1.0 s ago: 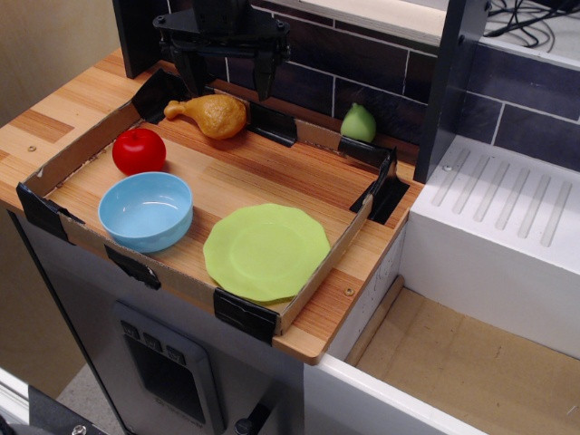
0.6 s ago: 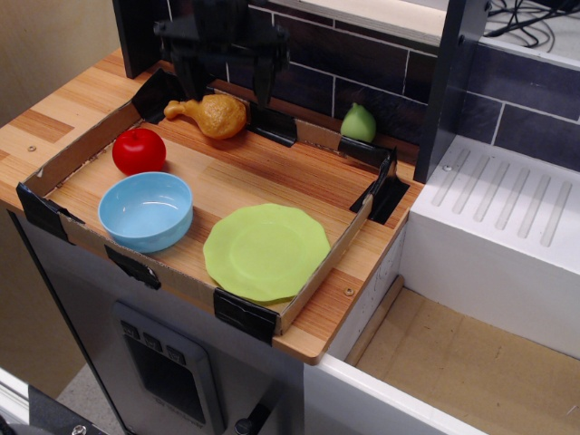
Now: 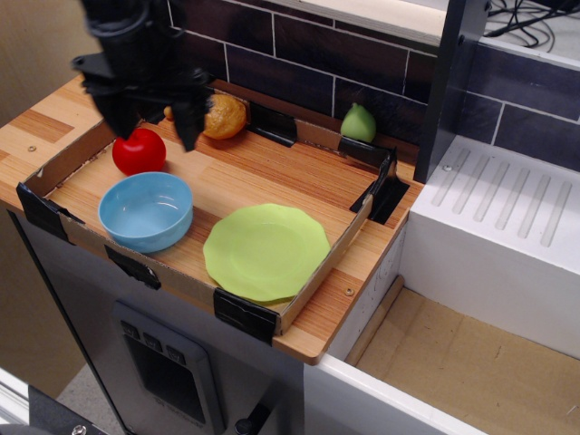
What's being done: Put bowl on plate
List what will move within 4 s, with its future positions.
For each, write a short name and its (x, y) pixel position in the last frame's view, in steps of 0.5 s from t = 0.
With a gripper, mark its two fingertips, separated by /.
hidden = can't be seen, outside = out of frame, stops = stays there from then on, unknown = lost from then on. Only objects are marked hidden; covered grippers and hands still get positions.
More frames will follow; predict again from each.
light blue bowl: (146, 211) (146, 211) (146, 211) (146, 212) (148, 214) (206, 184) (270, 200) (259, 220) (258, 225)
black robot gripper: (124, 138)/(189, 150) (82, 167)/(143, 182) (61, 197)/(118, 216) (80, 209)/(118, 220) (98, 208)/(109, 210) (152, 181)/(162, 184) (216, 196)/(227, 198) (205, 215)/(219, 218) (201, 221)/(229, 227)

